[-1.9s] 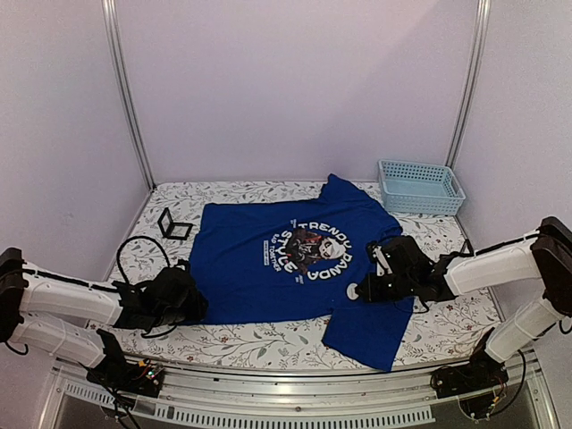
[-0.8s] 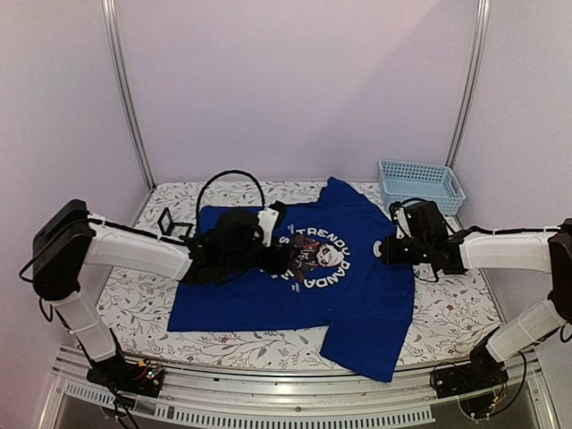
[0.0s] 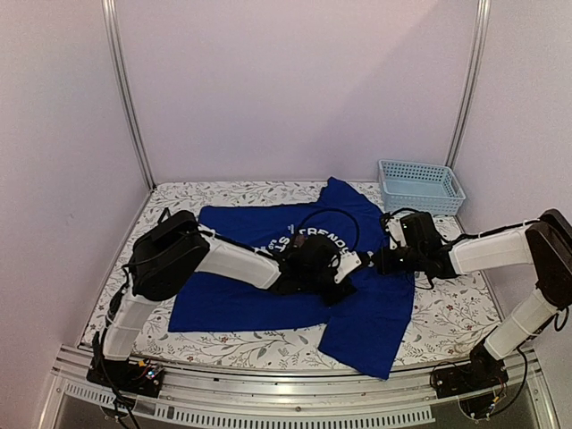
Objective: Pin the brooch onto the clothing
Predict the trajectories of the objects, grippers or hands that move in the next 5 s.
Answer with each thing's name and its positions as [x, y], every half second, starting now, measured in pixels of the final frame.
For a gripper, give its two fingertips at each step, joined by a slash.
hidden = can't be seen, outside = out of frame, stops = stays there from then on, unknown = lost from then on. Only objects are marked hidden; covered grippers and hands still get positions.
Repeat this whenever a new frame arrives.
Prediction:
blue panda T-shirt: [302, 273] [297, 273] [295, 275] [295, 275] stops
round gold-patterned brooch: [371, 259] [360, 271] [356, 281] [351, 284] [348, 284] [347, 285] [344, 283] [343, 283] [340, 285] [336, 285] [334, 287]
robot's left gripper: [349, 282]/[353, 290] [343, 291]/[343, 291] [346, 287]/[346, 288] [343, 289]/[343, 289] [341, 285]/[341, 285] [340, 286]/[340, 286] [340, 287]/[340, 287] [334, 284]/[338, 297] [326, 274]/[329, 289] [330, 284]/[330, 285] [326, 287]/[326, 287]
robot's right gripper: [372, 258]/[372, 258] [362, 270]/[362, 270] [357, 280]/[357, 280] [352, 284]/[352, 284] [351, 286]/[351, 286] [348, 288]/[348, 288] [346, 287]/[346, 287] [347, 286]/[347, 286] [344, 287]/[344, 287] [342, 286]/[343, 284] [339, 299]/[341, 287]

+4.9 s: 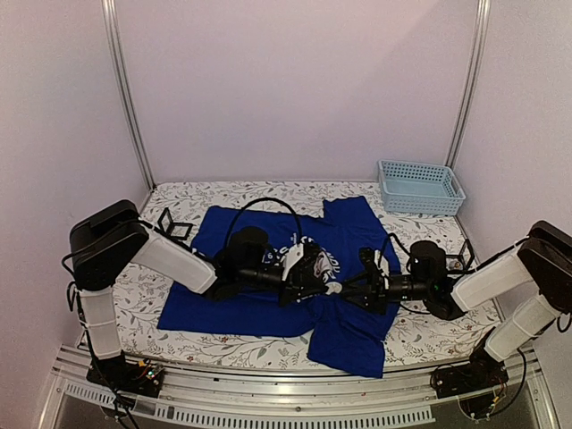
round gold-patterned brooch: [333, 288] [335, 284] [336, 282] [337, 283] [337, 284] [337, 284] [335, 283] [333, 282] [331, 278] stops
robot's left gripper: [325, 288]/[325, 288] [327, 284]/[327, 284] [328, 283]/[328, 283] [328, 283]/[328, 283] [328, 284]/[328, 285] [328, 284]/[328, 285] [328, 285]/[328, 286] [327, 284]/[327, 285] [325, 278]/[325, 278] stops
robot's right gripper: [340, 296]/[342, 285] [336, 296]/[337, 289] [335, 291]/[335, 286] [334, 291]/[334, 285] [337, 293]/[336, 288] [337, 290]/[337, 287] [335, 289]/[335, 288] [333, 287]/[334, 287] [332, 280]/[332, 279] [333, 276]/[333, 275] [340, 280]/[342, 275]

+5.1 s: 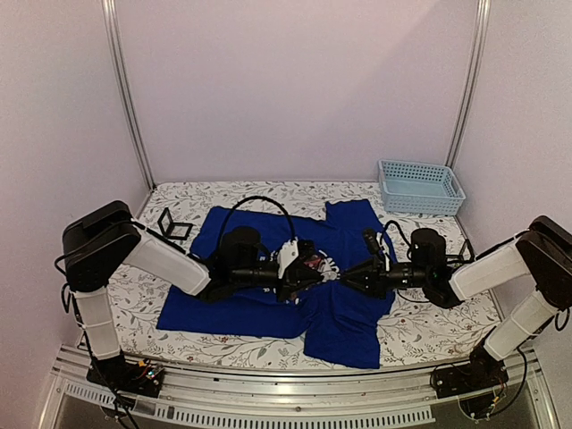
blue panda T-shirt: [290, 278] [290, 278] [291, 276] [298, 270] [299, 270] [300, 272] [302, 278] stops
round gold-patterned brooch: [330, 276] [339, 290] [342, 287] [356, 285] [357, 285] [357, 289] [359, 301] stops
robot's left gripper: [322, 278]/[322, 278] [332, 306]/[332, 323] [289, 282]/[298, 301] [208, 269]/[225, 273] [208, 275]/[224, 277] [199, 276]/[215, 277] [192, 275]/[211, 276] [206, 246]/[232, 251] [216, 248]/[240, 256] [221, 254]/[244, 263] [223, 255]/[245, 264]
robot's right gripper: [342, 279]/[343, 274] [362, 254]/[370, 253] [363, 249]/[371, 247] [365, 221]/[373, 220] [367, 249]/[374, 247] [369, 331]/[369, 331] [391, 341]/[395, 341] [431, 249]/[442, 254] [437, 262]/[454, 266] [445, 259]/[464, 265] [441, 255]/[458, 262]

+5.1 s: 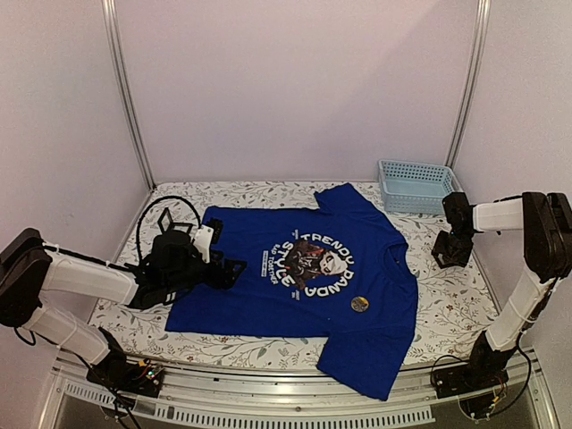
round white-backed brooch: [449, 259] [449, 259] [448, 257] [448, 256] [448, 256] [447, 256] [432, 247] [370, 238] [334, 272] [321, 293] [314, 299]
robot's left gripper: [223, 255]/[245, 264] [223, 255]/[245, 264] [224, 256]/[246, 265] [224, 256]/[246, 266] [224, 256]/[246, 266] [224, 256]/[246, 266] [226, 255]/[247, 265] [245, 242]/[259, 270] [281, 219]/[283, 261] [311, 277]/[298, 310] [314, 292]/[306, 311]
robot's right gripper: [439, 254]/[456, 261] [440, 254]/[454, 259] [445, 248]/[460, 253] [442, 252]/[457, 256] [442, 252]/[455, 257] [443, 252]/[454, 256] [434, 243]/[446, 247] [366, 232]/[377, 230] [328, 279]/[333, 268] [321, 307]/[323, 294] [314, 312]/[317, 299]

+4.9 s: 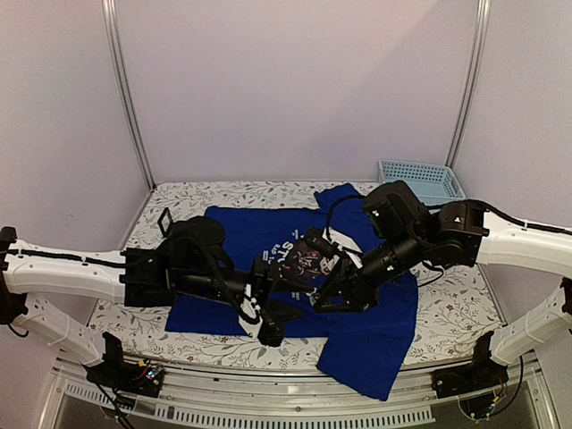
round white-backed brooch: [315, 298] [311, 302] [307, 296] [305, 284] [302, 273] [300, 272] [292, 276] [285, 271] [282, 264] [280, 256] [278, 257]
robot's left gripper: [313, 290]/[303, 315] [315, 293]/[310, 307] [312, 305]/[312, 306] [313, 287]/[313, 288] [296, 275]/[296, 275] [295, 273]/[295, 274] [287, 278]/[287, 279] [279, 274]/[279, 274] [276, 266]/[276, 267] [275, 259]/[275, 260] [275, 261]/[275, 261]
robot's right gripper: [315, 310]/[318, 298] [310, 311]/[313, 299] [310, 315]/[313, 303] [309, 294]/[318, 260] [322, 267]/[329, 240] [308, 274]/[309, 270] [303, 277]/[303, 277] [300, 274]/[302, 266] [298, 269]/[301, 254] [296, 259]/[296, 246] [287, 262]/[287, 261]

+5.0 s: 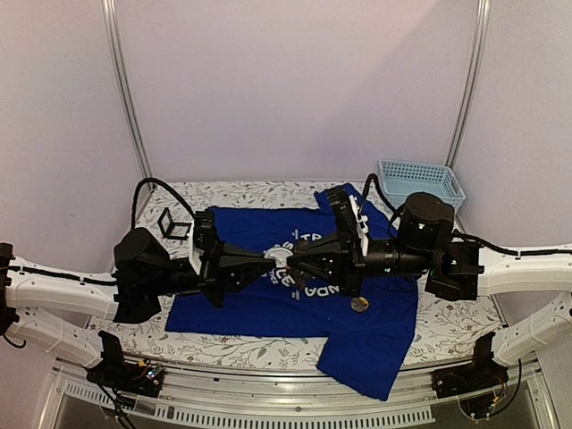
round white-backed brooch: [278, 257] [284, 259] [291, 281] [293, 289] [289, 279] [277, 253] [276, 241] [281, 245] [304, 256] [307, 270] [300, 279]
robot's left gripper: [275, 261]/[275, 261] [269, 243]/[274, 288] [279, 257]/[282, 277] [287, 277]/[287, 290] [288, 280]/[288, 281] [267, 243]/[267, 244] [268, 240]/[268, 241] [271, 242]/[271, 243] [262, 235]/[263, 267] [299, 256]/[299, 274] [302, 282]/[302, 283]
robot's right gripper: [287, 262]/[287, 261] [292, 264]/[292, 264] [299, 292]/[299, 291] [298, 290]/[298, 290] [295, 288]/[296, 280] [304, 258]/[310, 241] [282, 252]/[285, 242] [280, 250]/[280, 249] [307, 259]/[307, 259] [310, 281]/[310, 281] [309, 285]/[309, 283]

